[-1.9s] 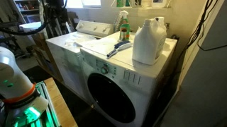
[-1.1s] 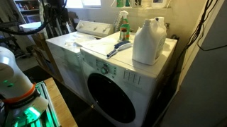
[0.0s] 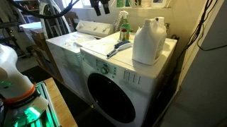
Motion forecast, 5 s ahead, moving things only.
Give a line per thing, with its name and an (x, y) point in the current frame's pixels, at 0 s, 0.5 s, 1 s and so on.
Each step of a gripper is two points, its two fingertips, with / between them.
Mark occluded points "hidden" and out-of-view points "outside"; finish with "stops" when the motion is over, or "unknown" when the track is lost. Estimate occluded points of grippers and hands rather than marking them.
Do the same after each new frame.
gripper: (108, 14)/(100, 16) (110, 13)/(102, 15) (121, 14)/(114, 15) (133, 13)/(125, 14) (142, 16)/(134, 15) (148, 17)/(140, 15) (150, 18)/(145, 17) (151, 18)/(147, 17) stops

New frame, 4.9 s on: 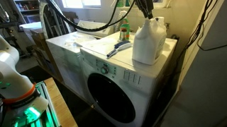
gripper: (151, 19)/(147, 18) (150, 19)/(148, 18) (149, 19)/(149, 19) (151, 11)/(151, 11) (149, 1)/(149, 1) (150, 8)/(146, 8) (151, 15)/(145, 15) (149, 19)/(145, 19) (148, 19)/(146, 19) (148, 19)/(147, 19) (148, 10)/(148, 10)

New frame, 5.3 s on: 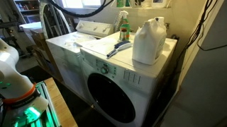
white bottle cap: hidden (128, 71) hidden hidden (93, 114) (91, 116) stops
gripper: (144, 1)/(144, 1) outside (116, 4)/(116, 4) (100, 15)/(100, 15) (96, 24)/(96, 24) (96, 22)/(96, 22) (96, 21)/(96, 21) (97, 27)/(97, 27) (102, 35)/(101, 35) (102, 39)/(101, 39) (103, 39)/(98, 38)

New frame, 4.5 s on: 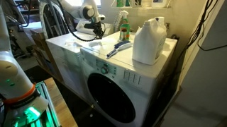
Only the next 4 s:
gripper: (102, 39)/(101, 39) (103, 39)/(98, 39) (104, 38)/(97, 38) (105, 43)/(98, 42) (107, 43)/(101, 41) (108, 44)/(104, 42) (110, 41)/(107, 39) (107, 31)/(102, 29) (101, 23)/(93, 22)

